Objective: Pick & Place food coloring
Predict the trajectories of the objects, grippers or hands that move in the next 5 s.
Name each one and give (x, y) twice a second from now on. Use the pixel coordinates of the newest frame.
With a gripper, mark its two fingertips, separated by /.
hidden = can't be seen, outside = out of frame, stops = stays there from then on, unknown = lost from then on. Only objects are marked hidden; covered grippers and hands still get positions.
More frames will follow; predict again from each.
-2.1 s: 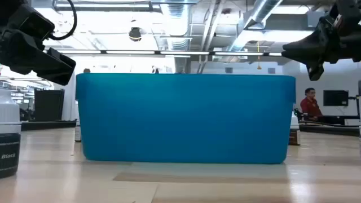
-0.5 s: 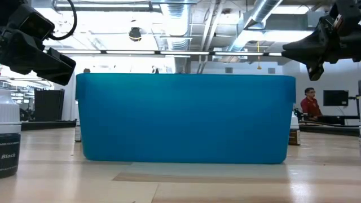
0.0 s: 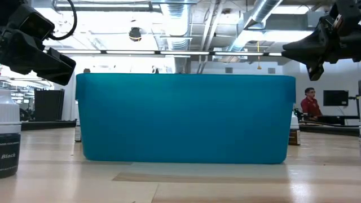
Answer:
robot's right gripper: (282, 51)/(281, 55) (282, 51)/(281, 55) (282, 51)/(281, 55) (281, 32)/(280, 36) (282, 6)/(282, 10) (272, 18)/(272, 21) (258, 29)/(259, 31) (260, 35)/(261, 37) (261, 52)/(264, 56) (266, 76)/(266, 76) (261, 88)/(260, 86)

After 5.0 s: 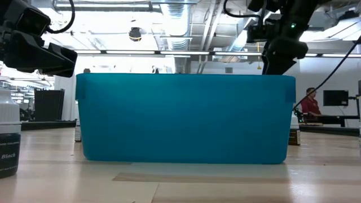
pink food coloring bottle: hidden hidden hidden hidden hidden (248, 77) (238, 29) (233, 11) (223, 24) (213, 29) (216, 61)
robot's right gripper: (263, 88)/(261, 86) (255, 89)/(255, 88) (253, 95)/(252, 95) (254, 106)/(254, 105) (254, 104)/(253, 104) (248, 89)/(248, 91) (242, 16)/(238, 25) (243, 2)/(238, 12) (235, 12)/(233, 21) (220, 17)/(219, 24) (217, 61)/(217, 65)

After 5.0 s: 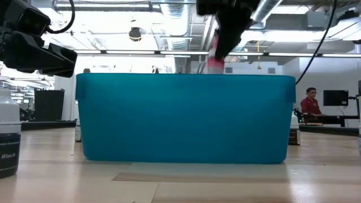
robot's left gripper: (73, 66)/(64, 64) (72, 66)/(64, 63) (72, 67)/(64, 64) (72, 66)/(64, 64) (72, 67)/(64, 64) (72, 67)/(64, 64) (72, 66)/(64, 63) (79, 33)/(71, 27) (93, 19)/(88, 13) (92, 9)/(88, 2) outside
robot's right gripper: (217, 61)/(217, 65) (214, 96)/(214, 97) (216, 99)/(216, 99) (219, 100)/(219, 100) (222, 102)/(221, 102) (221, 102)/(221, 101) (229, 74)/(228, 76) (241, 25)/(239, 33) (254, 5)/(253, 17) (268, 15)/(267, 27) (277, 9)/(274, 25)

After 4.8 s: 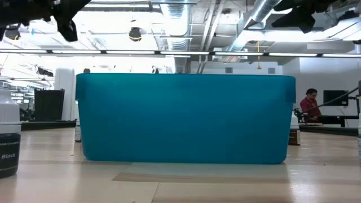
robot's left gripper: outside (127, 8)/(127, 2) (156, 41)/(157, 36) (166, 58)/(167, 53) (167, 55)/(167, 50) (166, 61)/(169, 51) (175, 80)/(179, 71) (171, 87)/(176, 81) (165, 91)/(170, 86) (165, 101)/(169, 97) (166, 100)/(170, 96)
robot's right gripper: (274, 11)/(272, 25) (282, 12)/(278, 29) (287, 15)/(282, 32) stops

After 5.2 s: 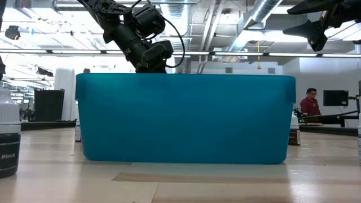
dark red food coloring bottle: hidden hidden hidden hidden hidden (178, 74) (177, 45) (170, 30) (177, 48) (185, 67) (189, 78)
robot's left gripper: (170, 97)/(173, 93) (170, 106)/(174, 103) (174, 106)/(178, 103) (175, 104)/(177, 103) (179, 95)/(181, 93) (178, 68)/(181, 64) (183, 34)/(184, 27) (176, 19)/(177, 10) (192, 31)/(194, 23) (191, 68)/(194, 64) (191, 75)/(194, 72)

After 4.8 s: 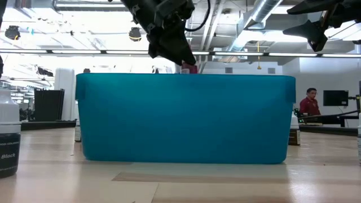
dark red food coloring bottle: (189, 78) hidden (191, 91) hidden hidden hidden hidden hidden hidden hidden hidden
robot's left gripper: (191, 68)/(194, 64) (192, 78)/(195, 75) (195, 91)/(198, 89) (193, 95)/(196, 94) (196, 99)/(199, 98) (196, 99)/(199, 98) (196, 95)/(202, 93) (187, 84)/(192, 82) (183, 47)/(187, 42) (145, 22)/(147, 12) (125, 38)/(127, 26)
robot's right gripper: (286, 15)/(283, 33) (286, 15)/(282, 33) (286, 13)/(282, 31) (286, 13)/(282, 31) (285, 12)/(281, 31) (285, 12)/(281, 31) (286, 13)/(282, 31) (286, 13)/(282, 31) (286, 14)/(282, 32) (286, 14)/(282, 32) outside/(287, 21)

